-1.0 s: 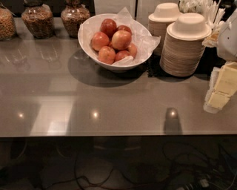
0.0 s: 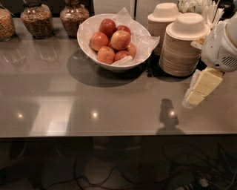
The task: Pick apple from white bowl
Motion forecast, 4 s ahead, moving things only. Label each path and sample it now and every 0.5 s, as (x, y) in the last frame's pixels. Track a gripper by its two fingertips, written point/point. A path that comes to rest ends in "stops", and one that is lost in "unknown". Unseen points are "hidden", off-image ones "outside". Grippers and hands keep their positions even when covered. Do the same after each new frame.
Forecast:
robot gripper with yellow fingers: (187, 105)/(192, 44) (165, 89)/(178, 33) (147, 69)/(166, 18) (134, 58)/(152, 13) (124, 53)/(142, 13) (119, 50)/(134, 19) (117, 49)/(129, 24) (116, 50)/(127, 27) (116, 50)/(126, 31)

